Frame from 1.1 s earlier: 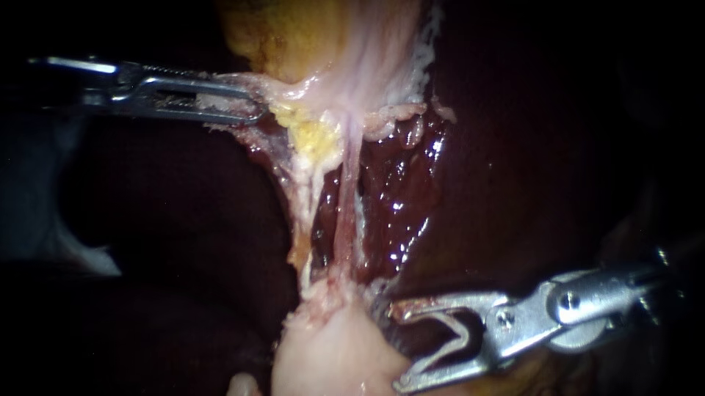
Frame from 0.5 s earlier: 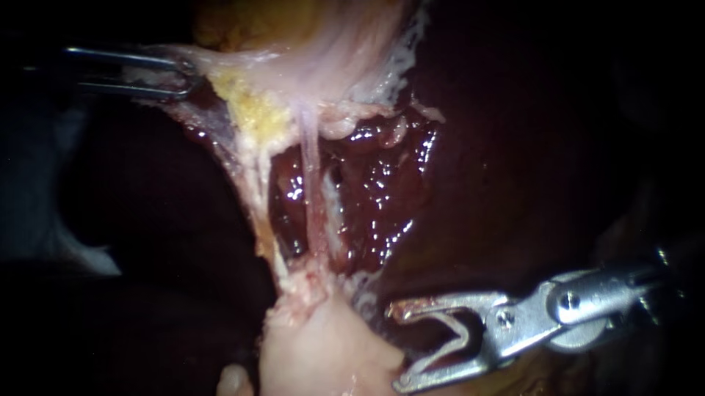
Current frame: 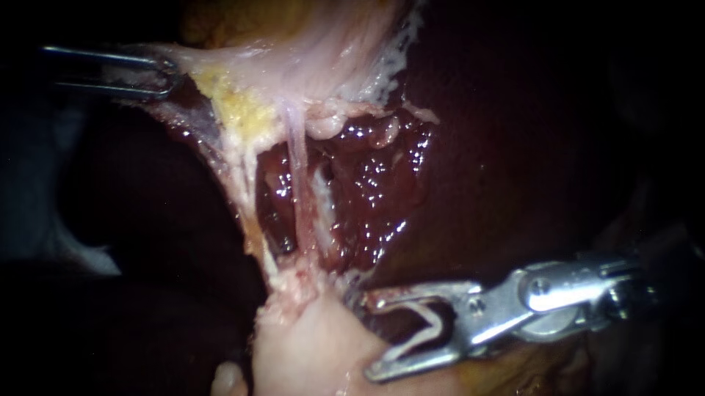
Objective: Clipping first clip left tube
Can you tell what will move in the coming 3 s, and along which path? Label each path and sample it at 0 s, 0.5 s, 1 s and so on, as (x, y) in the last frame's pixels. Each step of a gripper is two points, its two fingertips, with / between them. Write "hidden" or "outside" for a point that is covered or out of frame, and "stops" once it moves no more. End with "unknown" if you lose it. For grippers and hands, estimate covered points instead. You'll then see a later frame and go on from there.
white surgical clip: (415, 327) (344, 287) (305, 267) (278, 287) (257, 294) (247, 304) (237, 313)
right gripper: (366, 299)/(368, 374) (301, 260)/(297, 327) (265, 243)/(259, 305) (235, 264)/(234, 326) (213, 272)/(214, 331) (204, 289)/(205, 335) (195, 307)/(195, 339)

